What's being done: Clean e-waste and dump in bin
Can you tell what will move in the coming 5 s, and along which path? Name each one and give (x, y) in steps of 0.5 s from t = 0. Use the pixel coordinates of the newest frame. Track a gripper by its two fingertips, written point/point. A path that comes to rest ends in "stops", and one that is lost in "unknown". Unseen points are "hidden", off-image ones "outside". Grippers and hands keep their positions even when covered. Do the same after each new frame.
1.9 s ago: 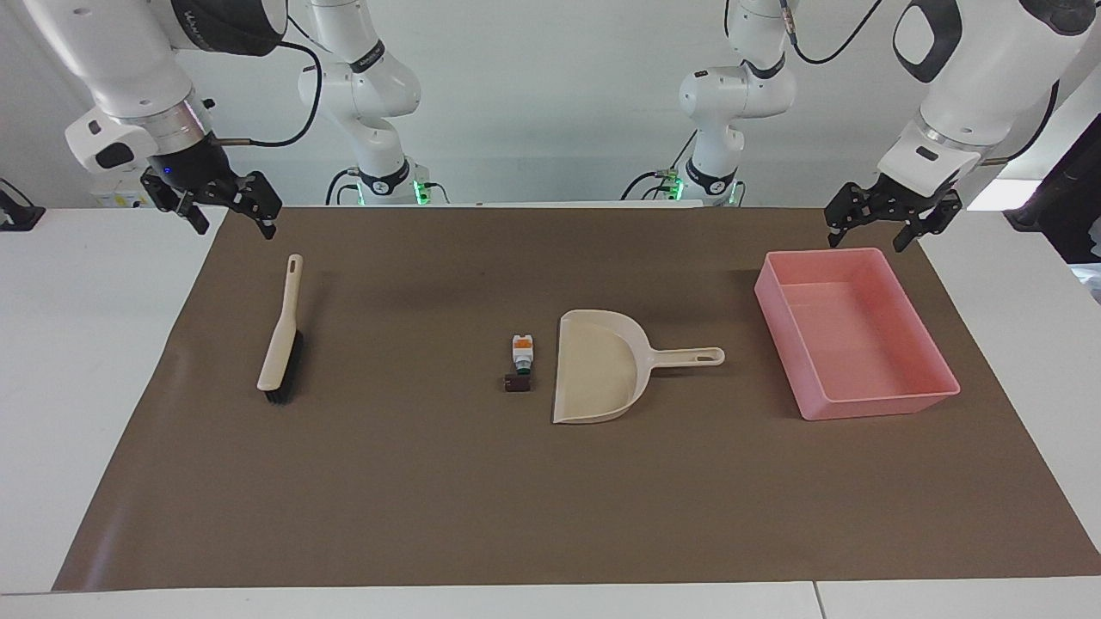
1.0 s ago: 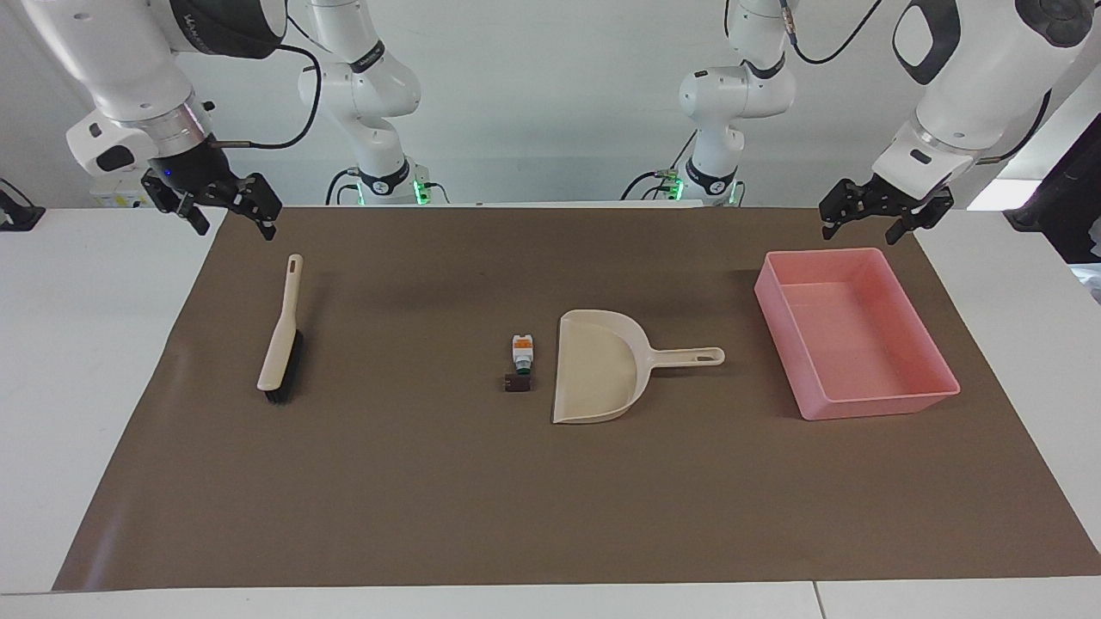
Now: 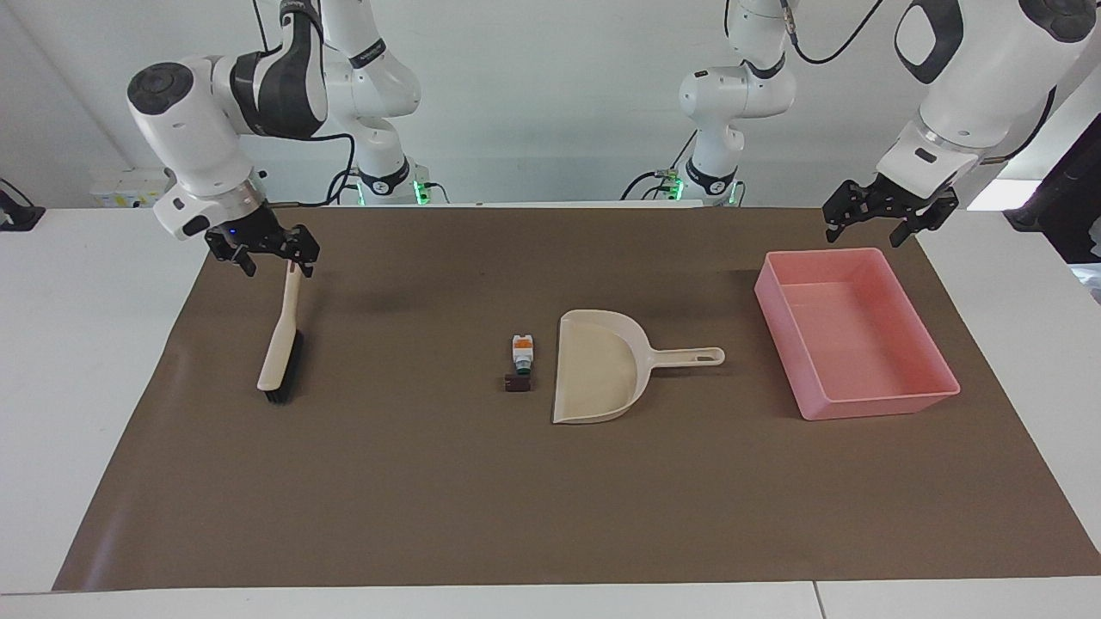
beige hand brush: (282, 337) (282, 337) (282, 337) (282, 337) (284, 338) (284, 342) (345, 341) (403, 333) (429, 328) (448, 336) (471, 346)
robot's left gripper: (834, 237)/(894, 240) (819, 233)/(880, 255) (755, 263)/(793, 304) (720, 305)/(743, 345) (688, 331)/(704, 371) (664, 339)/(678, 376) (660, 340)/(674, 376) (663, 350)/(671, 373) (661, 350)/(666, 364) (662, 326)/(667, 340) (653, 324)/(655, 338)
robot's right gripper: (252, 271)/(305, 272) (261, 289)/(309, 287) (274, 291)/(320, 288) (276, 293)/(317, 291) (290, 295)/(303, 294) (285, 293)/(298, 292) (337, 296)/(350, 295) (399, 284)/(412, 283) (409, 281)/(423, 280) (430, 288)/(443, 287) (448, 301)/(461, 299)

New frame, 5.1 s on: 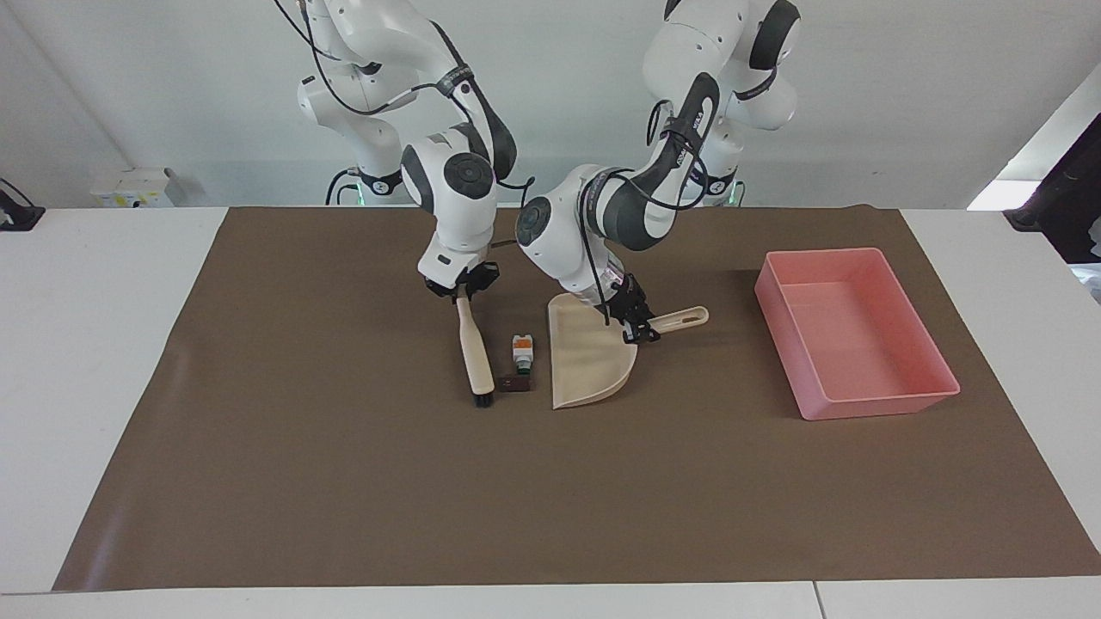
beige hand brush: (475, 347) (533, 335) (573, 328) (572, 319) (547, 318) (478, 323) (399, 332) (324, 351) (302, 356) stops
beige dustpan: (599, 347) (597, 347) (597, 347) (597, 347) (600, 347) (607, 346) (651, 341) (737, 340) (826, 330) (895, 310) (926, 294)
small push-button switch: (523, 352) (546, 346) (582, 348) (578, 349) (579, 349) (585, 346) (627, 342) (712, 342) (799, 333) (867, 312) (881, 306)
dark cylindrical capacitor: (518, 383) (553, 382) (587, 384) (587, 387) (588, 388) (595, 387) (642, 386) (738, 389) (830, 381) (896, 360) (907, 350)
robot's left gripper: (653, 324)/(655, 338) (651, 324)/(653, 339) (652, 325)/(654, 339) (652, 326)/(654, 340) (655, 331)/(657, 345) (656, 331)/(658, 345) (708, 318)/(712, 334) (802, 314)/(810, 330) (899, 298)/(908, 314) (975, 277)/(984, 293) (1002, 260)/(1010, 276)
robot's right gripper: (456, 301)/(468, 299) (509, 293)/(521, 289) (549, 277)/(559, 271) (550, 270)/(561, 263) (527, 272)/(538, 266) (472, 270)/(485, 266) (398, 277)/(412, 276) (311, 298)/(326, 297) (301, 305)/(315, 305) stops

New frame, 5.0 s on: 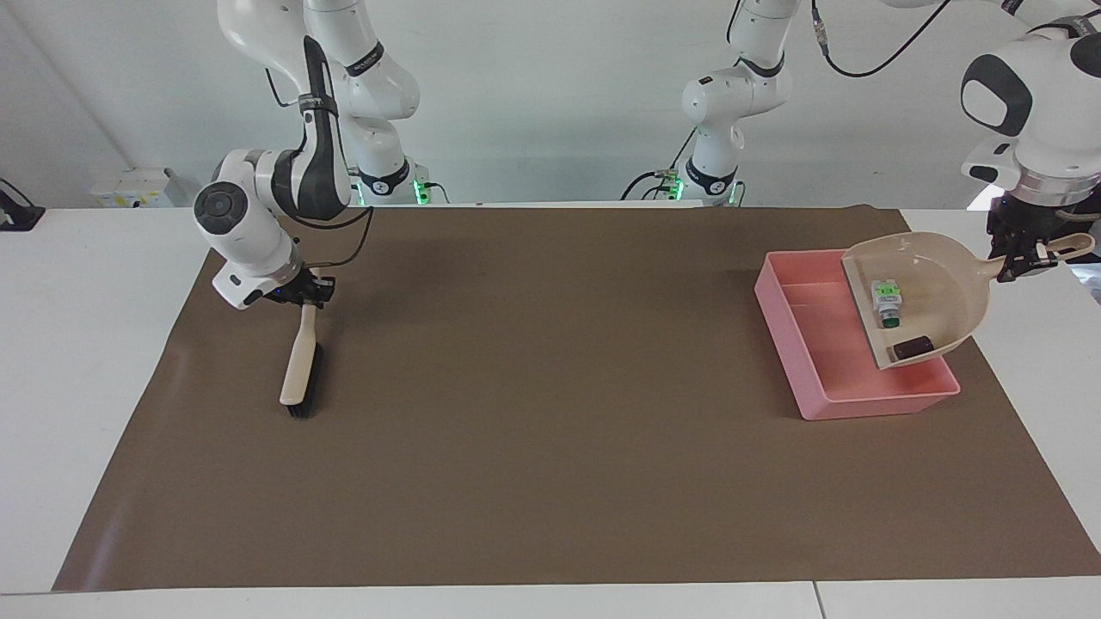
beige dustpan: (926, 294) (931, 290) (927, 269) (846, 283) (723, 317) (633, 337) (581, 342) (558, 339) (565, 339) stops
small push-button switch: (888, 303) (814, 342) (805, 334) stops
dark cylindrical capacitor: (913, 347) (841, 375) hidden hidden hidden hidden hidden hidden hidden hidden hidden
robot's left gripper: (1001, 261)/(1009, 276) (1000, 250)/(1006, 267) (996, 218)/(1003, 235) (919, 245)/(926, 260) (782, 299)/(785, 313) (679, 315)/(681, 329) (627, 324)/(628, 338) (608, 324)/(609, 337) (613, 323)/(614, 337) (629, 290)/(644, 320) (677, 272)/(722, 290)
robot's right gripper: (305, 305)/(319, 305) (277, 301)/(325, 300) (254, 288)/(313, 285) (216, 228)/(278, 236) (195, 216)/(254, 228) (200, 215)/(262, 225) (214, 214)/(278, 221) (218, 216)/(281, 222) (217, 217)/(280, 223) (209, 217)/(272, 224) (206, 216)/(268, 224)

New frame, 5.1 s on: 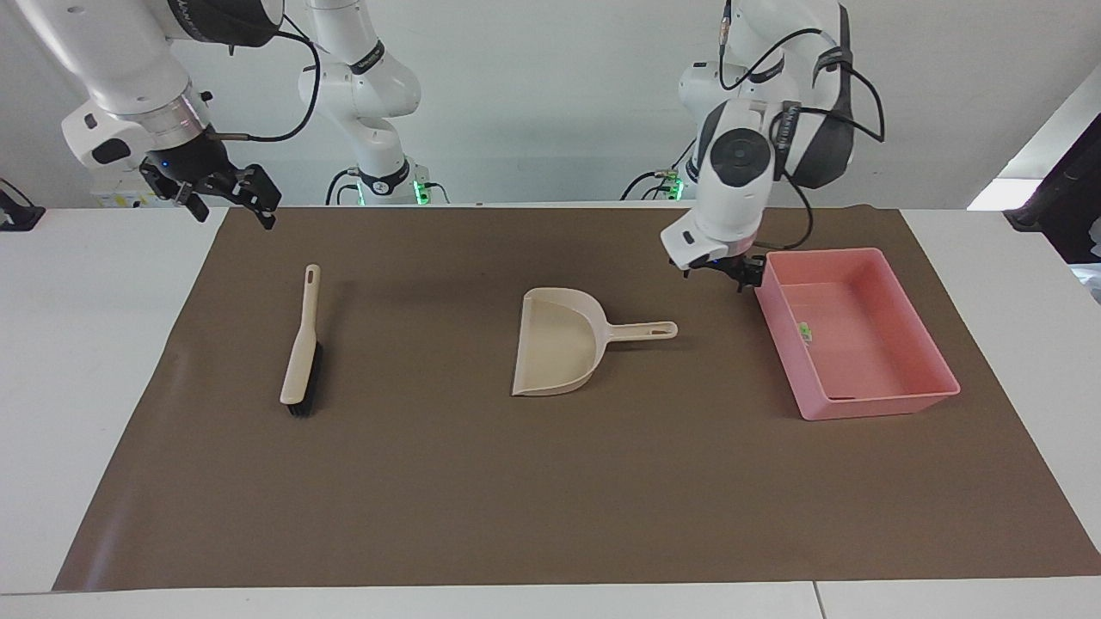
robot's left gripper: (688, 274)/(737, 287) (773, 274)/(826, 277) (842, 239)/(900, 237) (848, 235)/(906, 234) (849, 233)/(908, 235) (847, 220)/(905, 222) (848, 221)/(906, 223) (849, 223)/(907, 226) (848, 224)/(907, 226) (846, 223)/(904, 226) (831, 204)/(887, 208)

